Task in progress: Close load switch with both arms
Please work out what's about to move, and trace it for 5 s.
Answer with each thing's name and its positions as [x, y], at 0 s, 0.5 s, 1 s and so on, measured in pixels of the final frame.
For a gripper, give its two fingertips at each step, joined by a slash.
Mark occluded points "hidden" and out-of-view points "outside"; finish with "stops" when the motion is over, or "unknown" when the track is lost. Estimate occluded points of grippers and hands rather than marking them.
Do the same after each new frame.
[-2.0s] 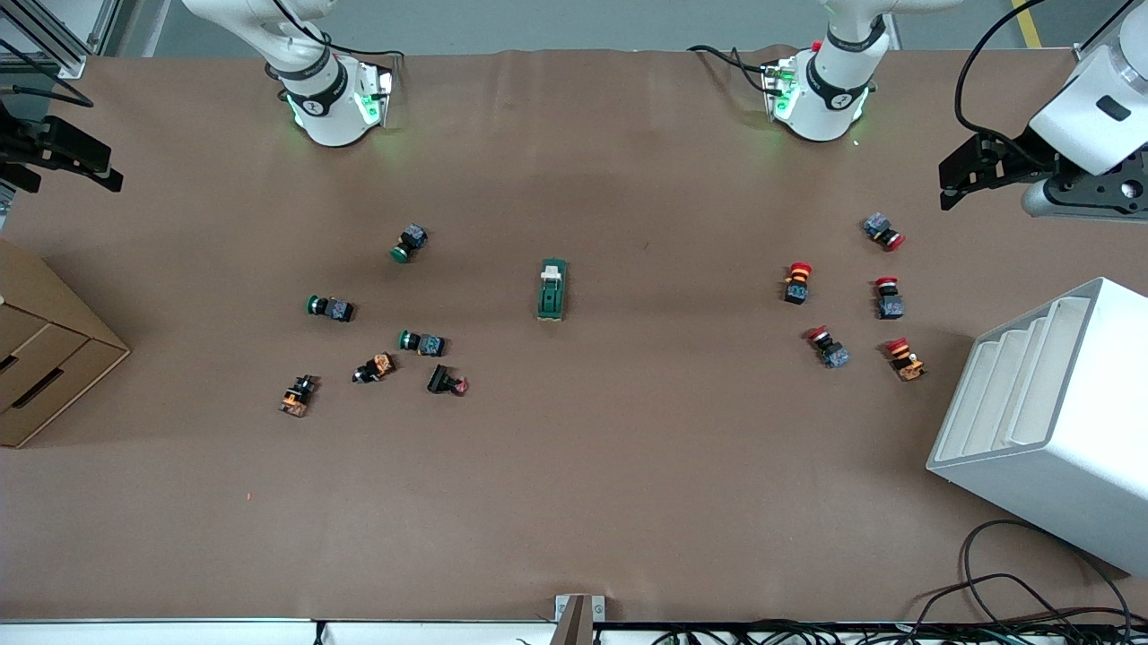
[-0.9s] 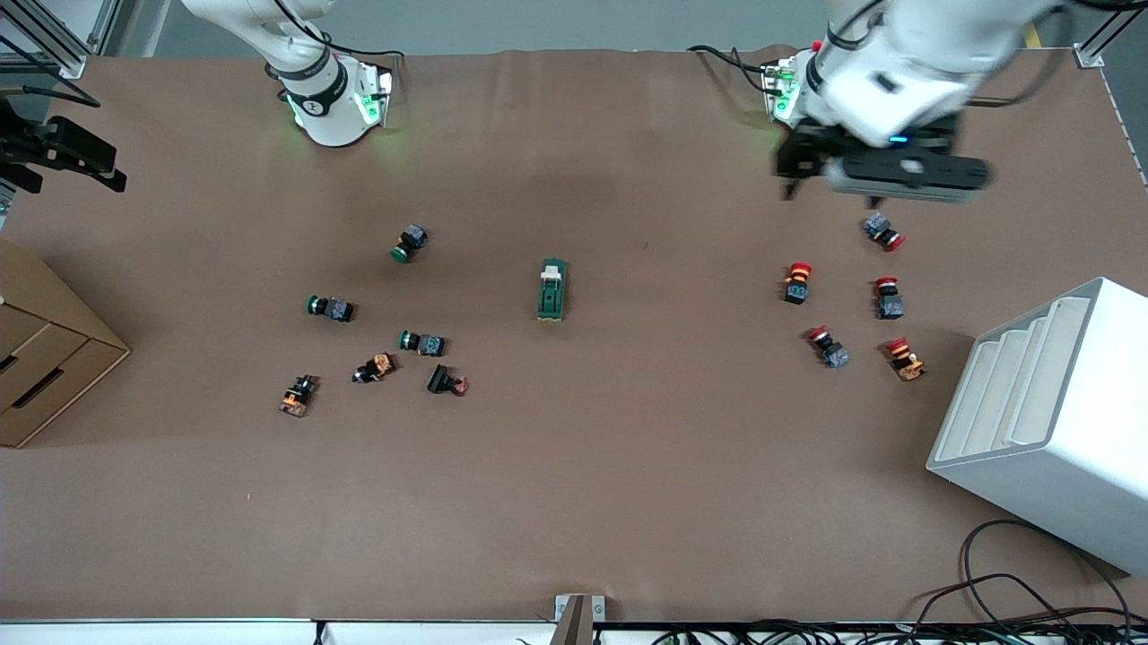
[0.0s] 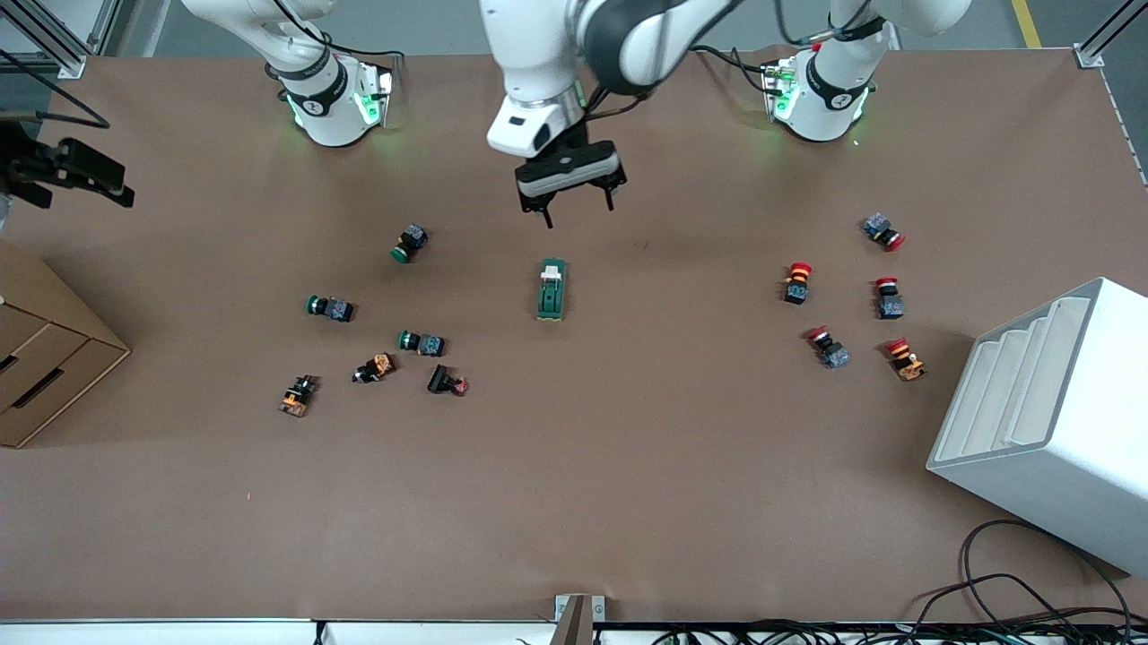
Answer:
robot's left gripper: [552, 225]/[607, 209] [536, 235]/[583, 222] [536, 256]/[581, 248] [531, 267]/[574, 266] stops
robot's right gripper: [52, 200]/[128, 199] [55, 226]/[130, 226] [138, 236]/[204, 252] [327, 246]/[380, 277] [459, 244]/[497, 279] [519, 251]/[555, 281] [542, 258]/[578, 283] [548, 262]/[584, 287] [551, 264]/[586, 289] [552, 264]/[587, 290] [554, 283]/[590, 309]

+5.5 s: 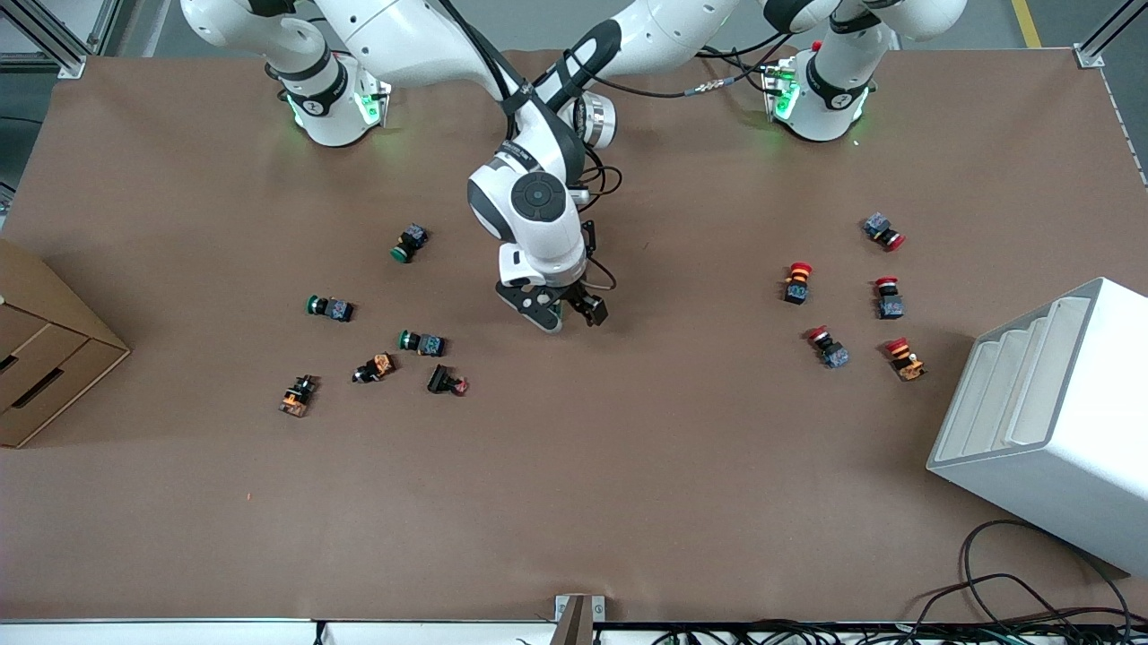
robot's left gripper: [536, 272]/[579, 274] [536, 272]/[579, 274] [536, 272]/[579, 274] [536, 272]/[579, 274] [536, 272]/[579, 274] [529, 276]/[572, 275] [504, 284]/[551, 276] [516, 302]/[572, 290] [627, 304]/[694, 291] [823, 262]/[903, 263] [924, 217]/[1007, 223]
robot's right gripper: [554, 296]/[591, 322] [544, 306]/[581, 332] [540, 324]/[576, 349] [519, 353]/[558, 377] [423, 372]/[471, 389] [283, 352]/[340, 357] [168, 325]/[232, 323] [75, 293]/[147, 290] [50, 277]/[125, 275] [33, 243]/[107, 236] [19, 212]/[95, 209]

